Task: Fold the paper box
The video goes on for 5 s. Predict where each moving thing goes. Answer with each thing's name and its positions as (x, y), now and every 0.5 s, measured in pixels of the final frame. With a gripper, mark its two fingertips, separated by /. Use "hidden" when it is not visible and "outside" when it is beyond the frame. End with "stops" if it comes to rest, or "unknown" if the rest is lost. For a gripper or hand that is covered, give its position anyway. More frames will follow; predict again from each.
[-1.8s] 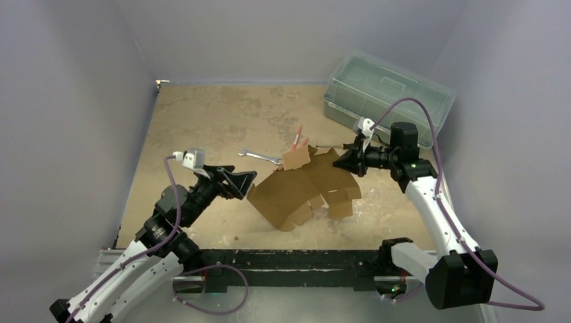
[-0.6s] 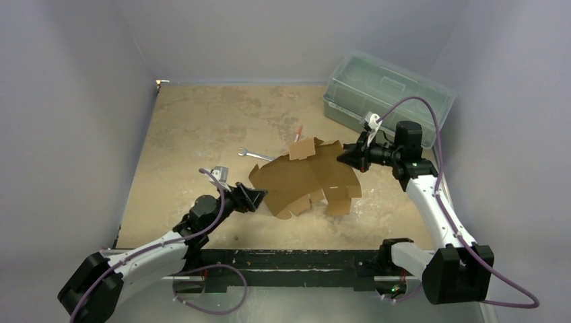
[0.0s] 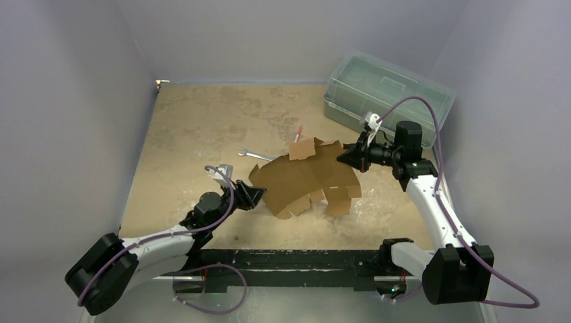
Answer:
robot's left gripper: (258, 187)/(265, 188) (265, 182)/(265, 182) (267, 144)/(268, 145) (272, 160)/(272, 160) (271, 175)/(271, 175) (268, 179)/(269, 180) stops
robot's right gripper: (337, 157)/(338, 157) (337, 157)/(337, 157) (335, 166)/(345, 148) (339, 155)/(347, 129) (340, 161)/(346, 132) (343, 166)/(348, 137) (337, 175)/(341, 148) (337, 177)/(342, 151) (338, 176)/(342, 149) (342, 177)/(347, 149) (349, 176)/(356, 149)

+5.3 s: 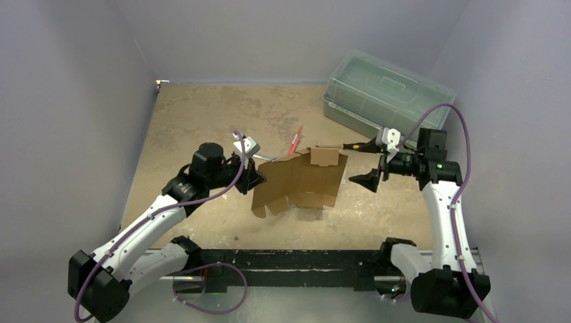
brown cardboard box blank: (299, 181) (301, 186) (298, 177) (294, 174) (293, 184) (292, 179) (292, 174) (291, 169) (292, 170) stops
robot's left gripper: (266, 178)/(266, 179) (267, 181)/(267, 181) (267, 173)/(267, 174) (265, 173)/(265, 173) (262, 175)/(263, 176) (261, 168)/(261, 169) (260, 165)/(260, 165) (262, 164)/(263, 164) (263, 167)/(263, 167) (264, 167)/(264, 167) (268, 167)/(269, 168)
robot's right gripper: (349, 177)/(357, 149) (349, 174)/(357, 147) (336, 170)/(340, 142) (332, 164)/(339, 136) (324, 165)/(331, 138) (338, 152)/(343, 142) (356, 142)/(357, 141) (347, 159)/(347, 159) (339, 156)/(348, 154) (335, 158)/(344, 155) (331, 162)/(337, 161)

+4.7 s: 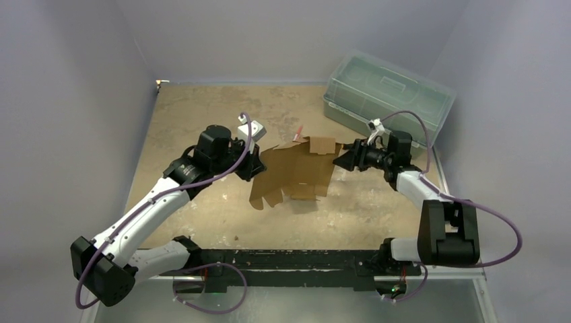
brown cardboard box blank: (294, 171) (298, 170) (298, 170) (299, 173) (301, 172) (306, 170) (307, 170) (305, 171) (305, 174) (306, 178) (307, 182)
robot's left gripper: (266, 167)/(266, 167) (270, 167)/(271, 168) (270, 168)/(271, 168) (270, 169)/(270, 170) (275, 168)/(275, 169) (284, 168)/(285, 168) (284, 164)/(284, 164) (279, 157)/(279, 157) (282, 161)/(282, 161) (281, 161)/(281, 161) (277, 164)/(277, 164)
robot's right gripper: (334, 160)/(342, 159) (332, 161)/(334, 160) (339, 154)/(348, 151) (337, 161)/(344, 159) (337, 157)/(337, 157) (340, 154)/(341, 153) (340, 158)/(341, 158) (338, 161)/(338, 161) (336, 166)/(337, 166) (332, 166)/(336, 165) (343, 160)/(355, 145)

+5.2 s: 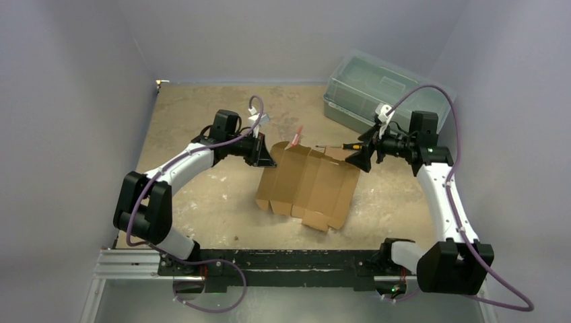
brown cardboard box blank: (308, 185) (305, 179) (306, 176) (306, 175) (298, 170) (285, 164) (284, 171) (284, 179) (285, 185) (286, 186) (286, 180)
robot's left gripper: (276, 164)/(276, 164) (277, 159)/(277, 159) (277, 157)/(278, 157) (278, 156)/(278, 156) (277, 153)/(277, 153) (275, 132)/(275, 132) (278, 134)/(278, 134) (288, 142)/(288, 143) (286, 154)/(286, 154) (285, 151)/(286, 151) (286, 146)/(286, 146)
robot's right gripper: (345, 158)/(357, 139) (334, 165)/(342, 139) (331, 155)/(339, 133) (333, 144)/(338, 133) (337, 137)/(338, 136) (331, 145)/(331, 144) (324, 153)/(324, 153) (322, 155)/(322, 154) (318, 160)/(319, 158) (317, 160)/(325, 147) (320, 167)/(329, 154)

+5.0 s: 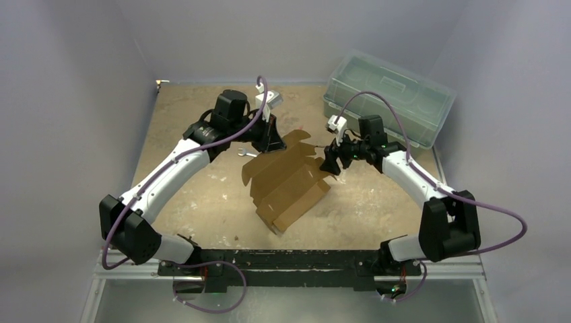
brown cardboard box blank: (286, 180) (283, 179) (282, 181) (287, 189) (289, 182) (284, 172) (281, 172) (277, 172) (271, 171) (272, 176) (277, 184)
robot's left gripper: (286, 146)/(286, 146) (287, 144)/(288, 145) (283, 150)/(283, 151) (282, 162)/(282, 162) (279, 157)/(279, 158) (272, 128)/(273, 129) (276, 138)/(276, 139) (264, 126)/(265, 126) (266, 130)/(266, 130) (272, 140)/(273, 140) (277, 151)/(278, 152)
robot's right gripper: (320, 167)/(328, 154) (324, 157)/(324, 157) (325, 161)/(325, 161) (325, 161)/(325, 161) (323, 154)/(323, 154) (322, 147)/(323, 147) (323, 154)/(323, 154) (315, 156)/(315, 156) (311, 153)/(312, 153) (312, 158)/(312, 158) (313, 163)/(313, 163)

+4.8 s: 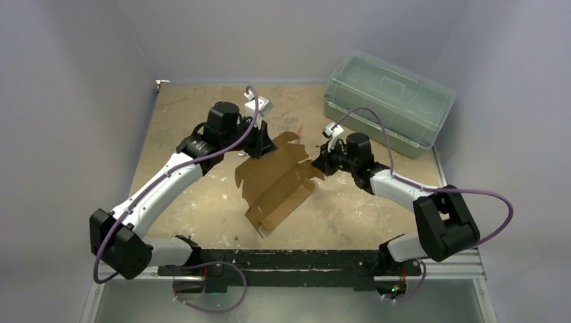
brown cardboard box blank: (276, 182) (279, 186) (283, 191) (285, 195) (283, 191) (281, 188) (275, 182) (268, 179) (265, 184) (265, 192) (267, 194)
robot's left gripper: (276, 147)/(276, 147) (278, 154)/(278, 154) (279, 156)/(279, 157) (277, 158)/(278, 159) (277, 152)/(278, 152) (277, 150)/(278, 150) (280, 140)/(280, 140) (280, 153)/(281, 153) (279, 162)/(280, 163) (275, 167)/(276, 167) (273, 166)/(273, 166)
robot's right gripper: (313, 162)/(313, 162) (313, 164)/(313, 164) (313, 168)/(313, 167) (312, 172)/(313, 170) (312, 170)/(317, 162) (315, 169)/(316, 168) (308, 156)/(308, 156) (305, 163)/(305, 163) (302, 170)/(302, 170) (302, 175)/(302, 174) (300, 178)/(300, 178)

